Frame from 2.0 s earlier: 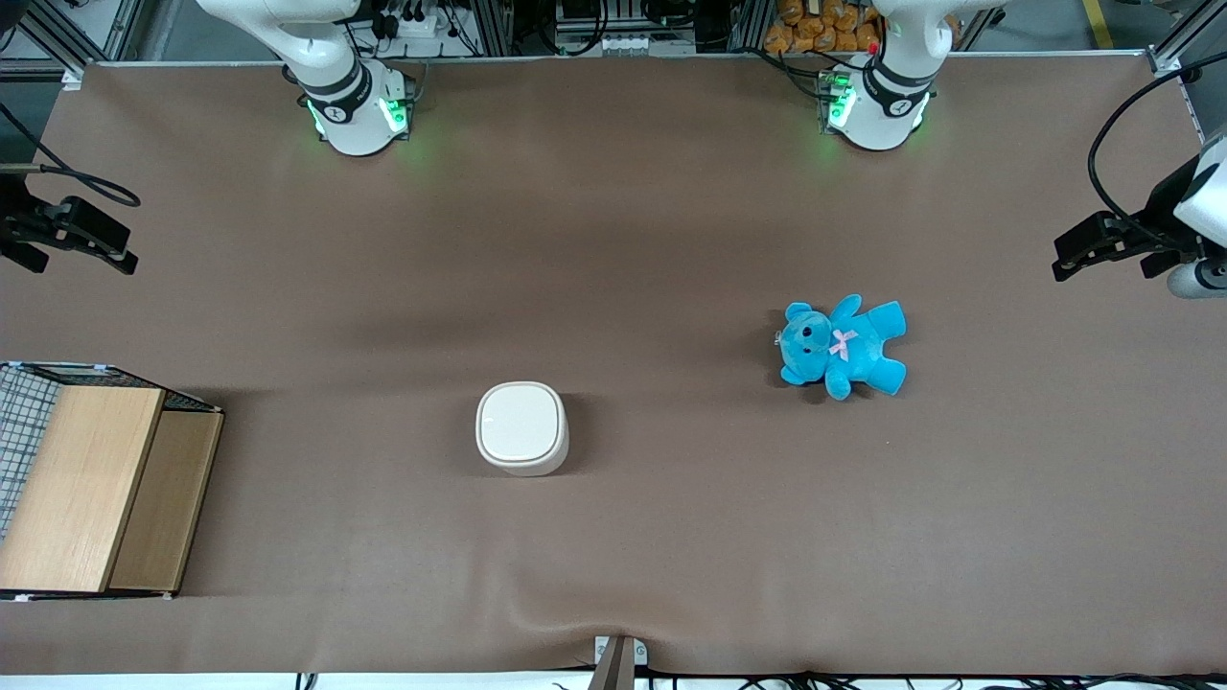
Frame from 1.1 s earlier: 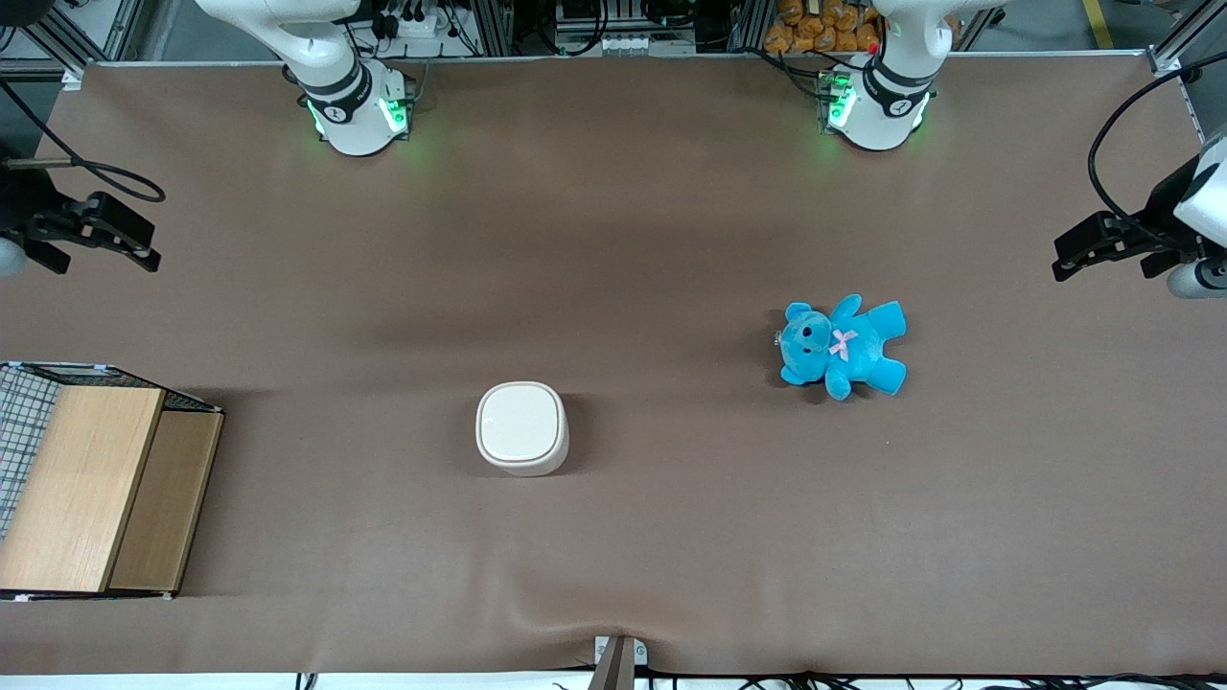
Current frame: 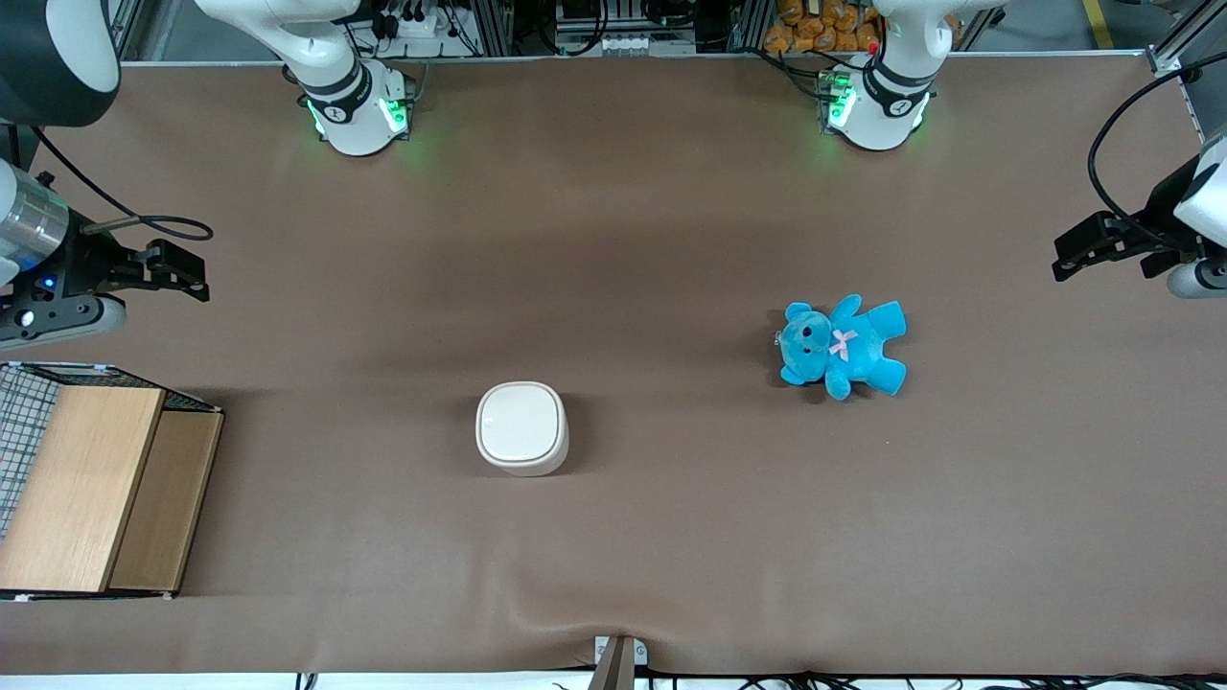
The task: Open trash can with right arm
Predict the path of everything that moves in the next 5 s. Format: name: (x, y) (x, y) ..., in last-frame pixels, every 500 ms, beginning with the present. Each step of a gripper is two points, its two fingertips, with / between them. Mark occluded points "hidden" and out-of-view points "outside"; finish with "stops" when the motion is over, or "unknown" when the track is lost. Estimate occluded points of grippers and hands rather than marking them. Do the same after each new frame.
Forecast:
gripper: (129, 311)/(205, 295) (138, 309)/(217, 293) (220, 325)/(259, 318) (304, 358)/(304, 358) (395, 370)/(395, 370) (446, 401)/(447, 401) (467, 418)/(467, 418) (483, 422)/(483, 422) (485, 424)/(485, 423) (487, 424)/(488, 424) (495, 423)/(495, 423)

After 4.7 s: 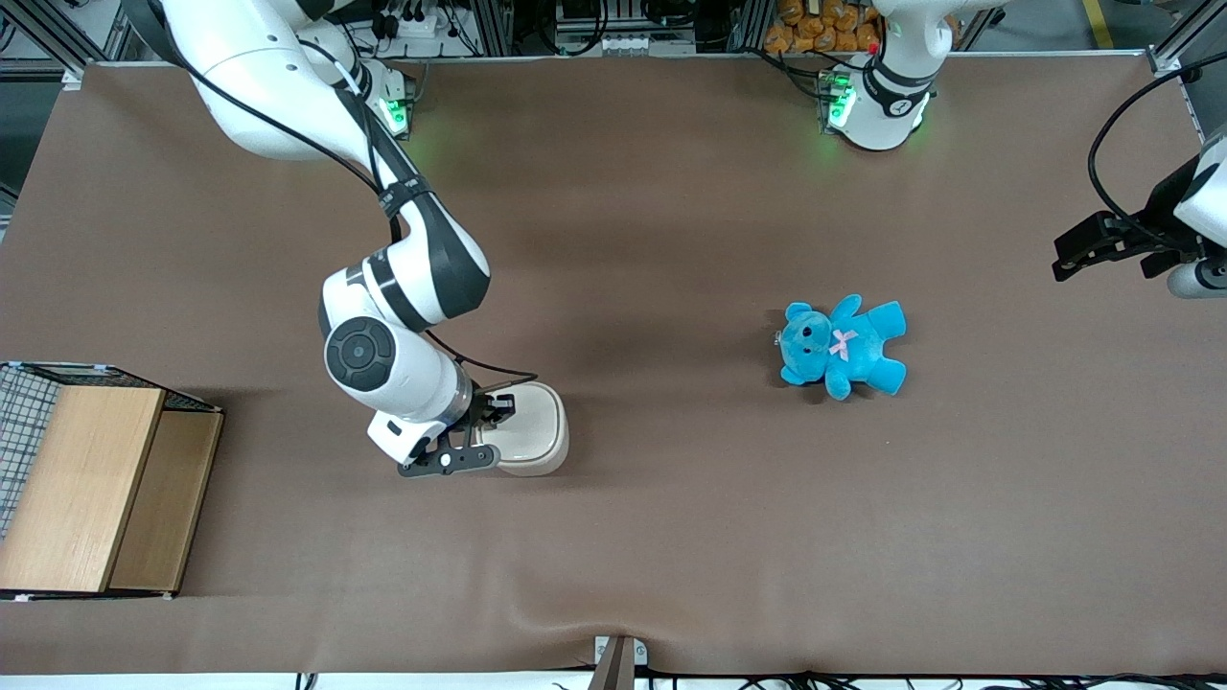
gripper: (491, 423)/(492, 423) (495, 424)/(495, 424) (494, 427)/(495, 427) (507, 420)/(508, 420) (537, 403)/(537, 403) (543, 384)/(570, 384) (471, 366)/(534, 365) (351, 364)/(416, 362) (254, 356)/(324, 345) (178, 297)/(259, 284) (115, 246)/(202, 235)

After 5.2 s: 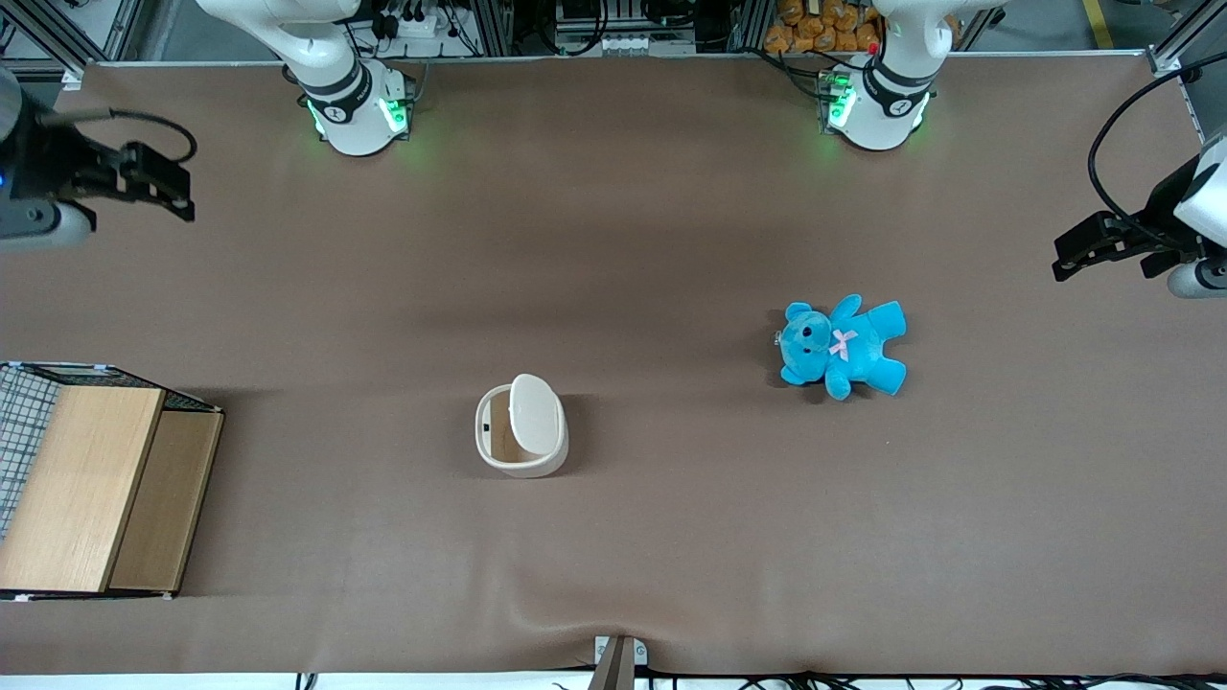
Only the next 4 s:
gripper: (103, 226)/(192, 216) (85, 175)/(178, 166) (71, 167)/(164, 163) (33, 167)/(125, 166) (42, 213)/(130, 211) (53, 229)/(139, 226) (54, 230)/(139, 227) stops

